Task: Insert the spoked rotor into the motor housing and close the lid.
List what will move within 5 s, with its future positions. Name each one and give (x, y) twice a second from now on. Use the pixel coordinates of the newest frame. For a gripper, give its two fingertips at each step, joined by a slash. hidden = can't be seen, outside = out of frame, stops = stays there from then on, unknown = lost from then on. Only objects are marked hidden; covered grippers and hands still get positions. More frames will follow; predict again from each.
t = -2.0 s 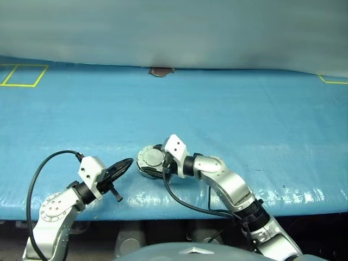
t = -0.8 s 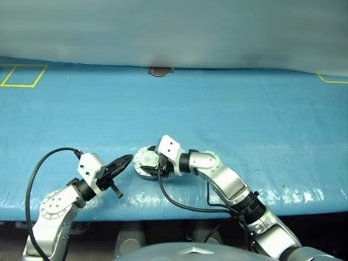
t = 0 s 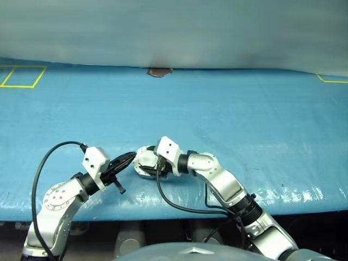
left gripper: (135, 152)/(136, 153) (135, 148)/(136, 150) (137, 148)/(139, 151) (139, 148)/(140, 151) (143, 151)/(144, 153) (145, 152)/(146, 154) stops
right gripper: (139, 166)/(146, 148) (138, 167)/(145, 149) (138, 167)/(145, 149) (138, 167)/(146, 149) (148, 171)/(156, 152) (161, 170)/(173, 154) (161, 155)/(174, 153) (161, 151)/(169, 152) (158, 152)/(165, 157) (156, 155)/(162, 162) (155, 159)/(160, 166)

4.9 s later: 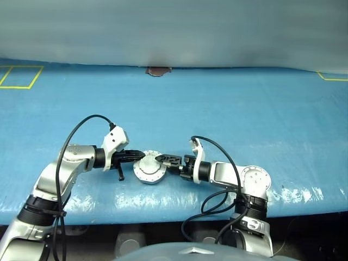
round silver motor housing: (150, 167) (148, 167) (145, 172) (143, 175) (145, 165) (149, 136) (141, 132) (134, 142) (132, 146) (123, 139) (108, 122)
left gripper: (144, 153)/(145, 156) (143, 153)/(144, 155) (145, 154)/(146, 157) (139, 149)/(140, 151) (114, 129)/(116, 133) (114, 144)/(116, 157) (129, 135)/(137, 147) (130, 134)/(135, 149) (137, 136)/(138, 150) (129, 129)/(130, 142) (113, 113)/(115, 124)
right gripper: (154, 158)/(160, 165) (158, 162)/(161, 166) (156, 173)/(159, 178) (152, 180)/(156, 183) (155, 167)/(158, 172) (159, 139)/(161, 144) (152, 134)/(154, 140) (145, 146)/(148, 151) (142, 150)/(145, 154) (153, 147)/(159, 154) (158, 153)/(172, 149)

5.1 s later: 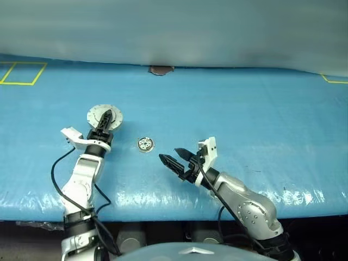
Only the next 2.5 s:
round silver motor housing: (105, 118) (110, 98) (112, 108) (103, 115) (106, 115) (110, 113)
left gripper: (110, 109)/(112, 120) (115, 90)/(116, 100) (119, 100)/(118, 110) (107, 120)/(103, 127) (109, 148)/(90, 148) (121, 155)/(99, 147)
right gripper: (159, 154)/(174, 148) (165, 158)/(183, 148) (165, 158)/(183, 148) (164, 162)/(181, 151) (166, 162)/(183, 150) (178, 160)/(197, 149)

